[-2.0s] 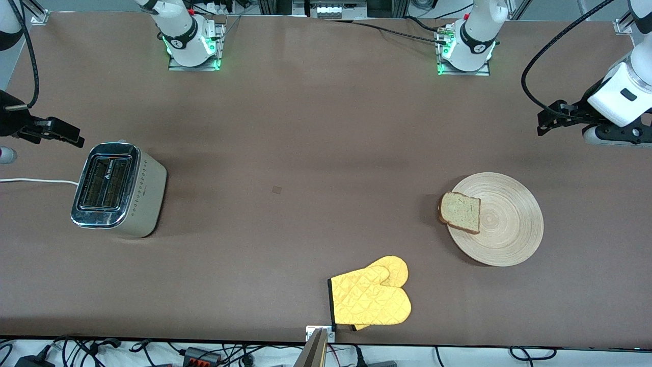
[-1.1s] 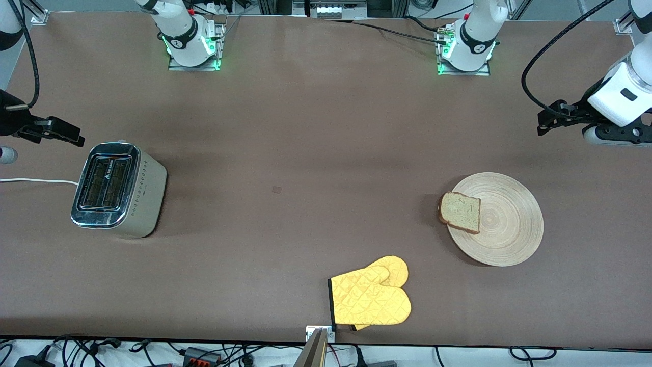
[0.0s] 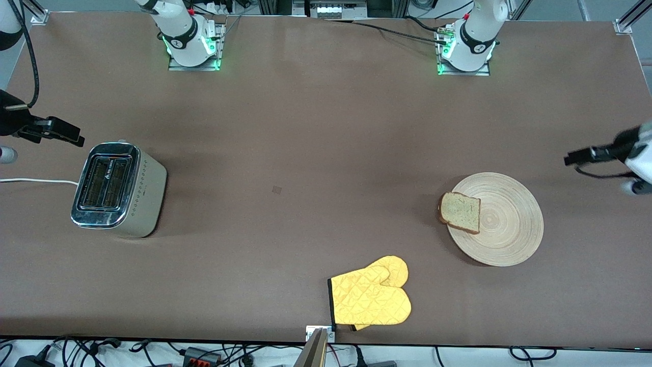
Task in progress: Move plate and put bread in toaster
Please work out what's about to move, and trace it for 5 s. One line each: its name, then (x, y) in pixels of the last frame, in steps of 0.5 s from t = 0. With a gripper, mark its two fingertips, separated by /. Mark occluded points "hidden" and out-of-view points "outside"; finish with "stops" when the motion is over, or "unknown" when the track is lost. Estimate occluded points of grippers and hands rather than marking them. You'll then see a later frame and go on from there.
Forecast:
round wooden plate: (495, 219) (495, 219) (495, 219) (494, 219) (493, 219) (487, 215) (470, 205) (428, 200) (380, 203) (343, 197) (313, 189)
slice of bread: (459, 212) (459, 212) (459, 212) (457, 212) (455, 215) (449, 214) (434, 200) (392, 190) (345, 194) (308, 190) (278, 184)
robot's left gripper: (567, 162)/(602, 159) (575, 209)/(595, 207) (544, 219)/(549, 218) (530, 219)/(534, 221) (530, 219)/(531, 220) (531, 219)/(531, 219) (511, 212)/(512, 212) (468, 211)/(468, 212) (418, 212)/(419, 212) (381, 204)/(382, 205) (349, 195)/(350, 196)
robot's right gripper: (42, 139)/(81, 143) (42, 139)/(81, 143) (42, 139)/(81, 143) (42, 139)/(81, 143) (42, 139)/(81, 143) (42, 139)/(81, 143) (42, 139)/(81, 143) (42, 139)/(81, 143) (42, 139)/(81, 143) (44, 140)/(82, 143) (55, 145)/(92, 148)

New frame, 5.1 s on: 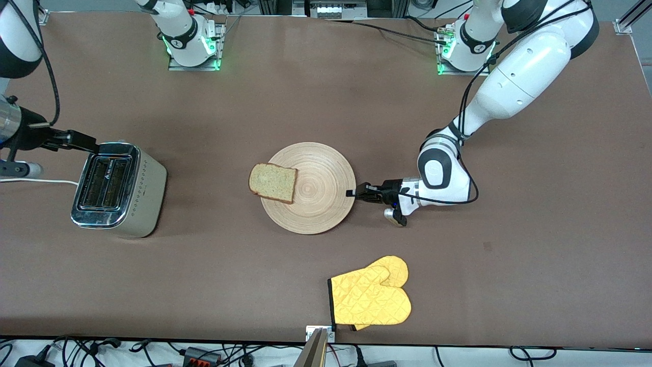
slice of bread: (273, 182) (273, 182) (274, 181) (274, 181) (274, 180) (274, 180) (274, 180) (274, 182) (273, 183) (225, 174) (163, 162)
robot's left gripper: (346, 194)/(348, 195) (344, 191)/(349, 194) (380, 196)/(388, 208) (438, 189)/(447, 206) (481, 178)/(503, 199) (533, 159)/(572, 173) (562, 144)/(606, 148) (559, 142)/(603, 146) (557, 142)/(601, 146) (555, 140)/(598, 144) (553, 138)/(596, 143)
robot's right gripper: (60, 147)/(96, 150) (112, 162)/(143, 163) (154, 170)/(180, 176) (197, 175)/(217, 184) (226, 172)/(243, 182) (235, 174)/(251, 179) (243, 176)/(259, 179) (249, 178)/(258, 180) (253, 180)/(256, 181) (247, 190)/(249, 190) (201, 179)/(203, 179)

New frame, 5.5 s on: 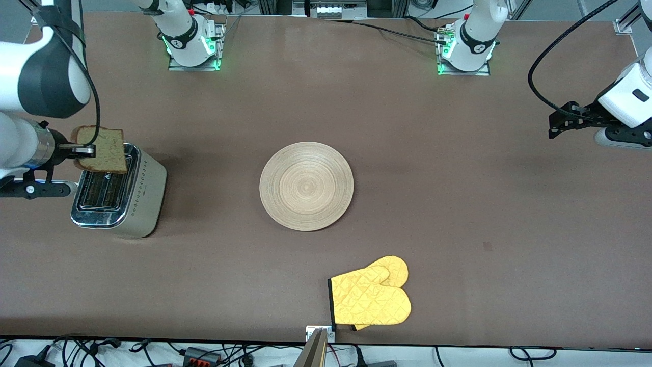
slice of bread: (100, 150) (90, 167) (92, 179) (102, 185) (109, 185) stops
robot's right gripper: (79, 154)/(83, 154) (68, 173)/(72, 173) (69, 185)/(73, 184) (84, 193)/(87, 192) (85, 195)/(108, 195) (81, 182)/(120, 182) (71, 172)/(113, 171) (59, 165)/(101, 164) (58, 161)/(100, 160) (51, 142)/(90, 141) (57, 125)/(97, 128)

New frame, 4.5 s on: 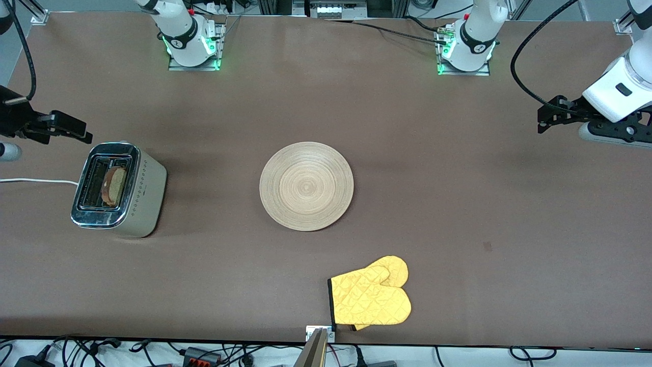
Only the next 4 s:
robot's right gripper: (50, 140)/(89, 140) (55, 124)/(96, 128) (49, 131)/(89, 137) (36, 131)/(76, 138) (31, 129)/(71, 137) (34, 130)/(74, 137) (41, 131)/(81, 138) (48, 136)/(86, 142) (48, 137)/(85, 144)

